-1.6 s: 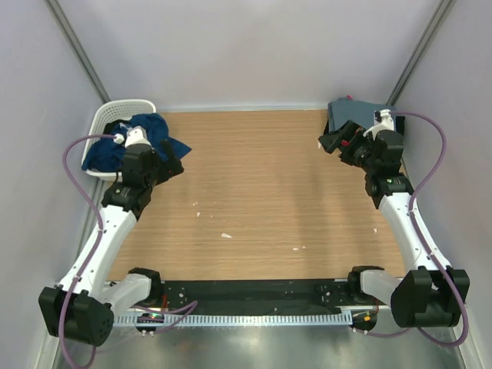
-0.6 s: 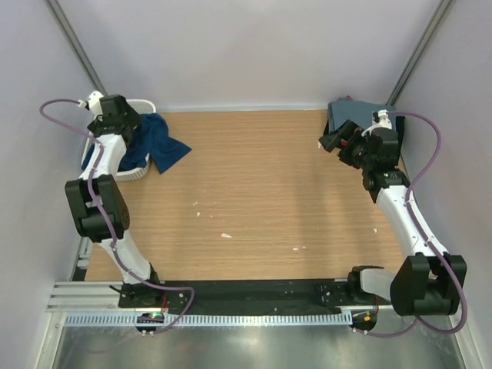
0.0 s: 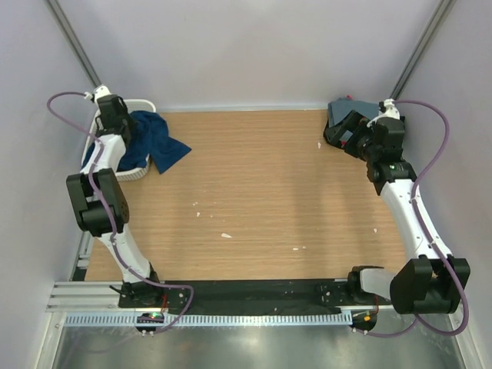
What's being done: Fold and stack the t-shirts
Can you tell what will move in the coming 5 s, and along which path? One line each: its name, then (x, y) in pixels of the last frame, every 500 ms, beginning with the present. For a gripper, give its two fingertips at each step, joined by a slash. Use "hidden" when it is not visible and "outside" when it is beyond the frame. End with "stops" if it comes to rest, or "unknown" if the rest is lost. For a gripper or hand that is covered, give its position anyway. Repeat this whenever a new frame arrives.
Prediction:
blue Mickey Mouse t-shirt: (138, 143) (174, 151) (210, 160) (227, 186) (244, 213) (248, 219) (251, 216) (260, 206) (275, 192) (298, 173) (299, 205)
robot's left gripper: (129, 122)/(129, 121) (120, 40)/(121, 40) (208, 83)/(209, 83) (246, 201)/(269, 206) (205, 219)/(229, 214) (203, 240)/(216, 233) (211, 237)/(218, 232) (217, 234)/(217, 234) (195, 150)/(195, 150) (148, 103)/(148, 103) (194, 142)/(194, 142)
robot's right gripper: (327, 131)/(348, 142) (339, 140)/(361, 155) (365, 139)/(391, 155) (340, 180)/(364, 193) (303, 193)/(326, 199) (243, 211)/(259, 205) (255, 201)/(258, 200) (265, 192)/(267, 192) (298, 151)/(299, 151) (304, 124)/(306, 124) (302, 171)/(303, 172)

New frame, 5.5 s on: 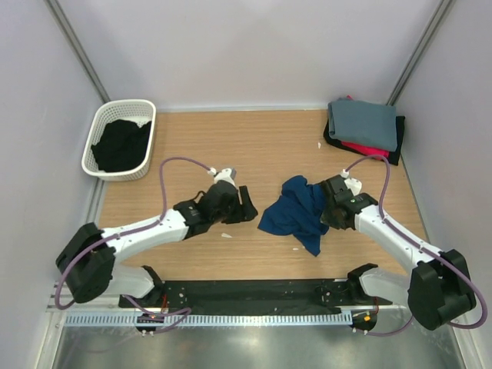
blue Mickey Mouse t-shirt: (298, 211) (298, 211) (298, 211) (295, 208) (282, 203) (252, 214) (252, 214) (252, 214) (251, 212) (242, 172) (232, 156)
robot's left gripper: (241, 213)/(256, 211) (254, 227)/(266, 222) (259, 226)/(267, 220) (254, 215)/(254, 215) (192, 193)/(192, 193) (154, 212)/(154, 212) (155, 211)/(155, 211) (158, 208)/(158, 208) (157, 208)/(157, 208) (148, 162)/(148, 162) (83, 78)/(83, 78)
robot's right gripper: (327, 222)/(328, 223) (326, 216)/(327, 216) (326, 215)/(327, 215) (323, 213)/(324, 214) (289, 173)/(314, 178) (300, 192)/(324, 197) (288, 177)/(308, 179) (277, 185)/(290, 185) (278, 181)/(281, 181) (287, 142)/(287, 142) (347, 84)/(347, 84)

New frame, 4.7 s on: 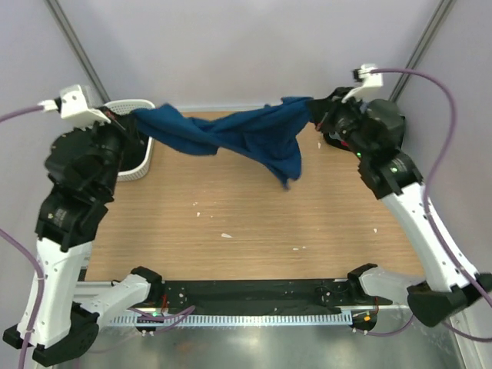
blue Mickey Mouse t-shirt: (234, 135) (229, 174) (238, 209) (253, 225) (252, 225) (251, 224) (251, 224) (251, 224) (236, 199) (214, 169) (209, 159)
robot's left gripper: (133, 113)/(133, 113) outside/(0, 93) (151, 144)/(151, 144) (157, 189)/(157, 189) (156, 185)/(156, 185) (152, 181)/(152, 181) (149, 181)/(149, 181) (149, 182)/(149, 182) (156, 142)/(156, 142) (120, 88)/(120, 88) (105, 66)/(105, 66)
robot's right gripper: (309, 101)/(309, 101) (361, 90)/(361, 90) (306, 162)/(306, 162) (274, 162)/(287, 161) (228, 209)/(250, 195) (233, 302)/(248, 283) (233, 316)/(246, 299) (246, 307)/(250, 303) (252, 235)/(252, 235) (309, 130)/(309, 130) (296, 76)/(296, 76)

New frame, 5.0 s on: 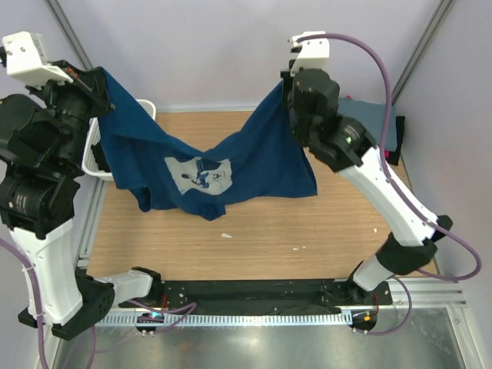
blue Mickey Mouse t-shirt: (209, 159) (226, 128) (246, 109) (241, 162) (249, 212) (263, 224) (267, 215) (268, 208) (268, 208) (267, 209) (259, 210)
robot's left gripper: (105, 66)/(105, 66) (140, 46)/(140, 46) (135, 39)/(136, 39) (8, 86)/(8, 86) (73, 83)/(73, 83) (194, 140)/(194, 140) (216, 116)/(216, 116) (209, 114)/(224, 114) (190, 145)/(213, 136) (207, 199)/(218, 192) (202, 202)/(215, 195)
robot's right gripper: (297, 76)/(297, 76) (333, 54)/(333, 54) (357, 55)/(357, 55) (450, 64)/(450, 64) (411, 86)/(411, 86) (346, 160)/(346, 160) (344, 146)/(344, 146) (341, 140)/(346, 142) (339, 126)/(360, 134) (315, 181)/(335, 189) (313, 198)/(333, 206)

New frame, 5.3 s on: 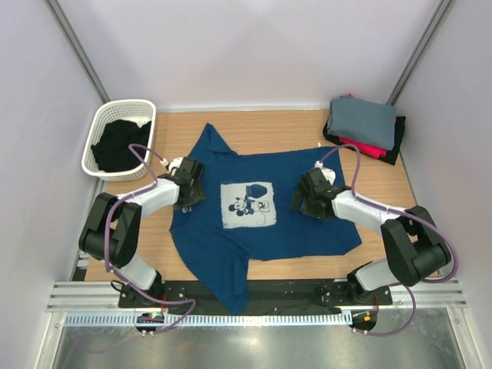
blue Mickey Mouse t-shirt: (254, 211) (244, 213) (244, 213) (244, 213) (244, 213) (244, 213) (244, 213) (244, 212) stops
robot's left gripper: (182, 206)/(197, 199) (169, 199)/(184, 193) (189, 158)/(202, 152) (199, 149)/(205, 144) (198, 150)/(205, 143) (198, 151)/(204, 146) (201, 150)/(205, 146) (206, 138)/(206, 138) (227, 125)/(230, 122) (213, 128)/(228, 119) (200, 156)/(213, 149)
robot's right gripper: (295, 209)/(316, 215) (290, 213)/(312, 219) (268, 158)/(289, 159) (287, 169)/(308, 171) (290, 168)/(311, 170) (291, 170)/(311, 173) (294, 170)/(314, 173) (297, 168)/(318, 172) (302, 169)/(323, 174) (288, 155)/(309, 159) (271, 155)/(282, 156)

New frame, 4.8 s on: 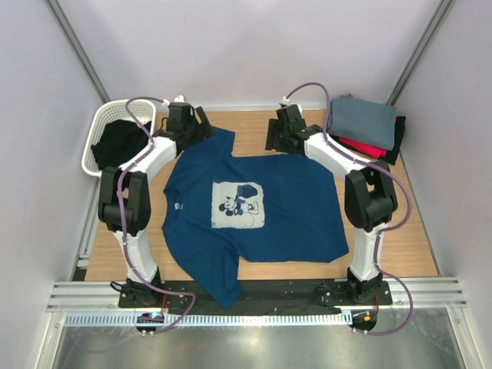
robot's left gripper: (198, 140)/(215, 131) (199, 170)/(210, 165) (192, 177)/(203, 172) (186, 170)/(202, 162) (182, 214)/(195, 205) (181, 233)/(194, 224) (166, 235)/(180, 222) (177, 214)/(191, 205) (202, 257)/(203, 256) (199, 275)/(199, 275) (185, 277)/(185, 277)
robot's right gripper: (269, 147)/(284, 149) (278, 156)/(284, 157) (292, 153)/(297, 154) (290, 150)/(309, 156) (307, 196)/(330, 206) (310, 211)/(334, 222) (313, 210)/(336, 220) (297, 204)/(321, 210) (254, 231)/(275, 227) (230, 237)/(250, 231) (223, 259)/(241, 250)

